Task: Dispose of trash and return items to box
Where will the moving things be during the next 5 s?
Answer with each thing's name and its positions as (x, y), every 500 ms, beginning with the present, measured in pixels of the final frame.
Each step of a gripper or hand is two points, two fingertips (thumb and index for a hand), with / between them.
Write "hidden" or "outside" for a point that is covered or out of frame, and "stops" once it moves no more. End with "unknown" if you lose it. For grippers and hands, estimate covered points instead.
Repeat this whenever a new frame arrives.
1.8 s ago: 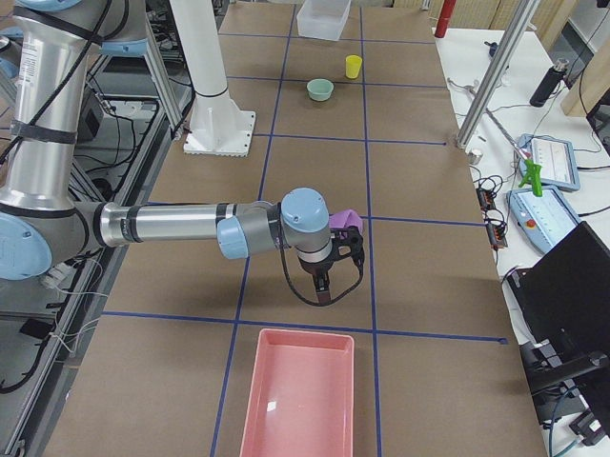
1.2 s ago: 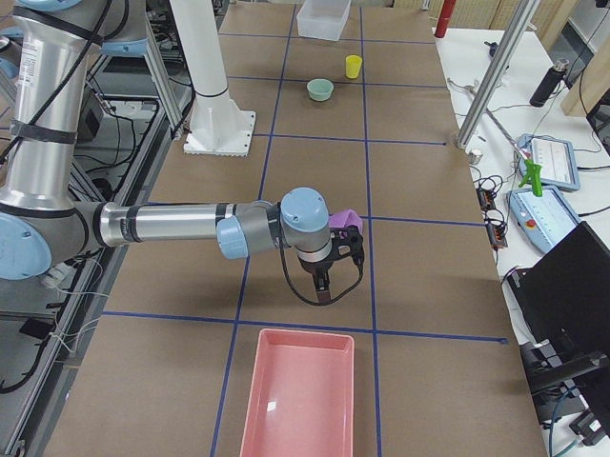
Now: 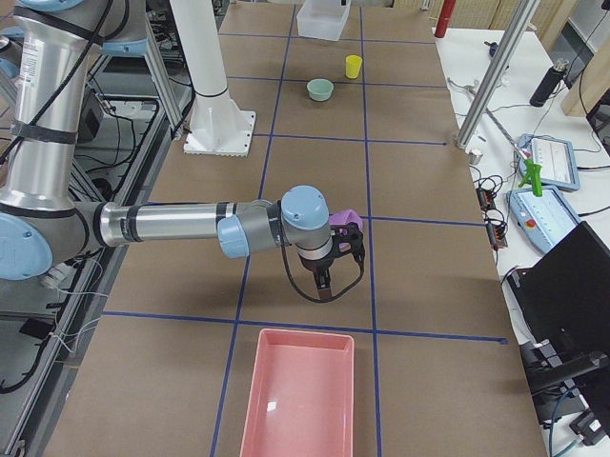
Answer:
yellow cup: (354, 67) (354, 67) (354, 67) (354, 67) (354, 67) (354, 67) (354, 67) (354, 58) (352, 38) (341, 17) (333, 1)
robot's left gripper: (341, 2)/(341, 9) (353, 30)/(356, 39) (351, 43)/(354, 53) (351, 45)/(354, 55) (350, 47)/(353, 56) (350, 56)/(354, 65) (348, 61)/(351, 68) (347, 64)/(347, 64) (352, 26)/(352, 26) outside outside

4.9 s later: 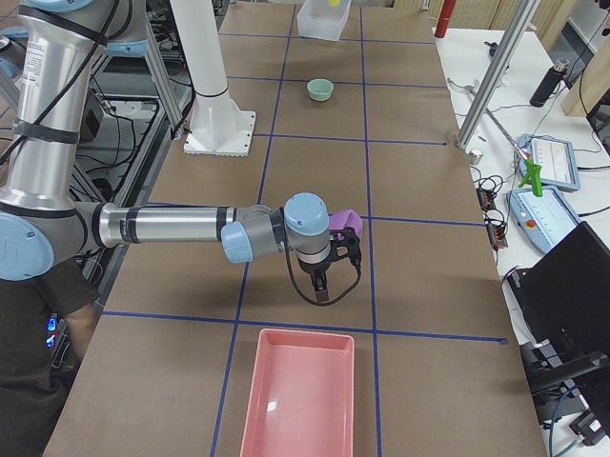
human hand: outside outside outside outside (44, 316)/(36, 327) (71, 304)/(66, 318) outside outside outside outside outside
robot's left gripper: outside (325, 0)/(325, 1) (324, 4)/(324, 4) (325, 4)/(325, 5) outside/(332, 2) outside (342, 2)/(345, 9) (333, 49)/(337, 57) (323, 73)/(326, 83) (321, 82)/(323, 91) (321, 88)/(321, 89)

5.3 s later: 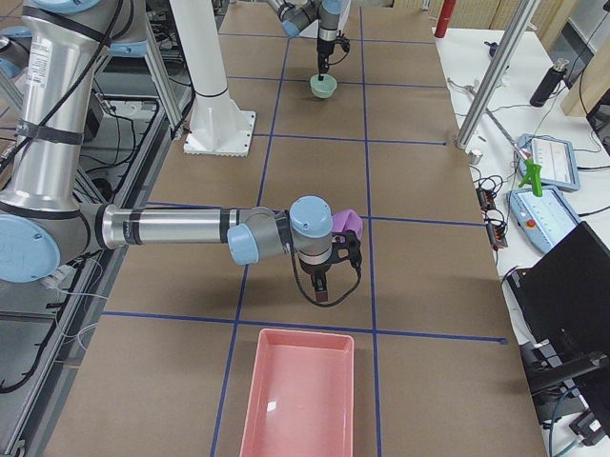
mint green bowl: (323, 86) (342, 44) (340, 29) (335, 17) (329, 7) (319, 9) (317, 11) (317, 15) (321, 21) stops
purple cloth: (338, 228) (338, 228) (338, 228) (338, 228) (338, 228) (341, 227) (347, 228) (349, 237) (347, 255) (336, 284) (302, 336)
robot's left gripper: (320, 83)/(320, 84) (338, 45)/(339, 45) (339, 16)/(339, 16) (333, 8)/(333, 9) (328, 8)/(327, 8) (315, 11)/(315, 11) (312, 14)/(312, 15) (319, 12)/(319, 12) (322, 13)/(322, 14) (327, 7)/(328, 11) (333, 1)/(333, 4)
robot's right gripper: (316, 266)/(322, 296) (319, 255)/(324, 282) (333, 222)/(336, 247) (337, 203)/(341, 225) (342, 206)/(344, 222) (347, 211)/(347, 212) (349, 212)/(349, 212) (348, 213)/(348, 214) (350, 220)/(350, 220) (339, 260)/(339, 261) (306, 312)/(306, 313)

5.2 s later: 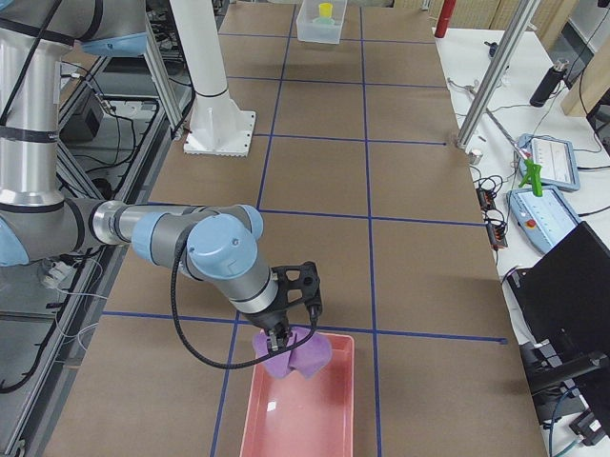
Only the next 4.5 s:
purple cloth: (292, 353) (276, 401) (286, 416) (292, 422) stops
robot's left gripper: (335, 0)/(335, 3) outside/(341, 0) outside outside outside outside/(340, 4) stops
robot's right gripper: (289, 333)/(289, 334) (270, 389)/(270, 390) (286, 400)/(286, 413) (322, 325)/(324, 363) (337, 262)/(339, 296) (337, 244)/(339, 275) stops

